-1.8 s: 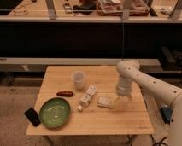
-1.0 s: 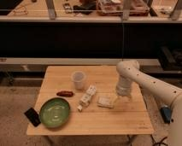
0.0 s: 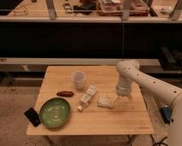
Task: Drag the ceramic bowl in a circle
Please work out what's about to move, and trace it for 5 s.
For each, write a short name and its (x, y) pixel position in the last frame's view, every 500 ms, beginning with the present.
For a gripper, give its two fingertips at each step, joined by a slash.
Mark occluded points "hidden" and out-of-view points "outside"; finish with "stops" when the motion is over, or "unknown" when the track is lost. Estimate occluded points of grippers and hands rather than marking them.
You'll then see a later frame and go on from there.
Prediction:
robot's right gripper: (128, 102)/(111, 106) (127, 102)/(111, 106) (108, 94)/(91, 100) (97, 99)/(79, 106) (97, 99)/(79, 106) (90, 92)/(73, 95) (80, 90)/(63, 94) (71, 92)/(55, 98) (69, 97)/(54, 104) (70, 103)/(56, 109) (69, 105)/(58, 110)

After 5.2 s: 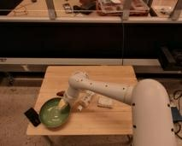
green ceramic bowl: (55, 113) (55, 112) (66, 110) (76, 107) (86, 105) (83, 111) (80, 118) (71, 119) (64, 113) (64, 109) (75, 107)
plastic bottle with white label: (87, 97) (87, 97) (92, 96) (96, 95) (100, 94) stops
white sponge: (105, 102) (105, 102) (109, 102) (113, 102) (116, 102) stops
robot's right gripper: (70, 106)/(59, 110) (71, 106)/(65, 108) (76, 104)/(72, 105) (88, 106)/(84, 107) (101, 111)/(97, 111) (108, 112)/(103, 113) (101, 110)/(96, 112) (85, 108)/(80, 110) (78, 102)/(73, 104) (78, 101)/(74, 103) (91, 102)/(87, 103)

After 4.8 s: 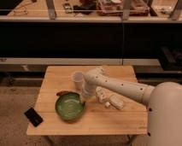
green ceramic bowl: (70, 106) (82, 108) (88, 112) (82, 116) (72, 115) (67, 112) (75, 108) (87, 108) (92, 114) (84, 124) (73, 123)
robot's right gripper: (85, 101)/(81, 102) (99, 103)/(95, 104) (104, 106)/(100, 107) (98, 107)/(93, 109) (85, 104)/(81, 106) (80, 99)/(76, 102) (89, 99)/(85, 101) (100, 102)/(96, 104) (108, 107)/(104, 109) (99, 114)/(95, 117) (85, 109)/(81, 113)

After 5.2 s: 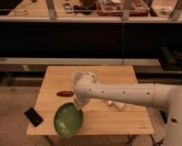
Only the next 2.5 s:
green ceramic bowl: (69, 120) (65, 113) (75, 107) (86, 104) (88, 112) (90, 120)
robot's right gripper: (81, 106)/(77, 109) (78, 101)/(74, 103) (88, 99)/(84, 101) (99, 102)/(95, 104) (106, 108)/(102, 110) (106, 112)/(102, 114)

